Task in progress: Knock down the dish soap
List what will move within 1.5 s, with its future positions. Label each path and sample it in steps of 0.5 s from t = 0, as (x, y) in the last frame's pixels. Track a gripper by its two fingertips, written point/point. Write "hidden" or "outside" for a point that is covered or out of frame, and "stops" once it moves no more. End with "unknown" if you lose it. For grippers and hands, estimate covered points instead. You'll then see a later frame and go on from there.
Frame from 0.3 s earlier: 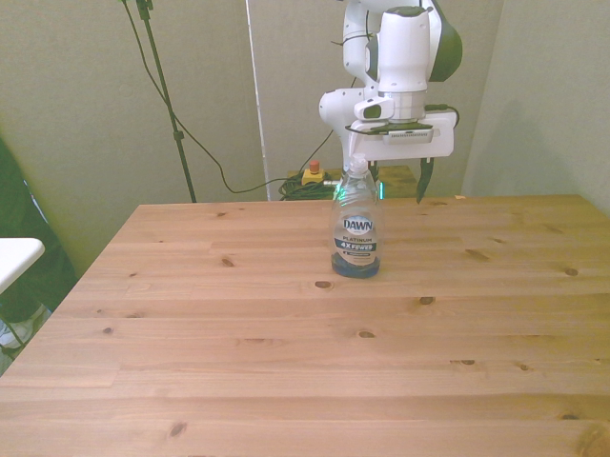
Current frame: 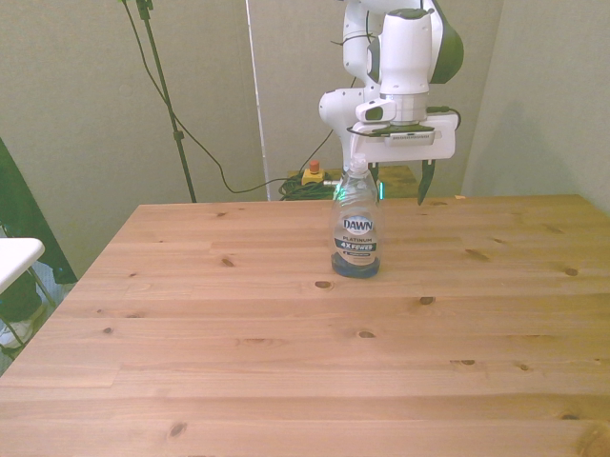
robot gripper: (375, 205)/(419, 205) (352, 186)/(395, 188) (340, 189)/(367, 192) (344, 209)/(353, 210)

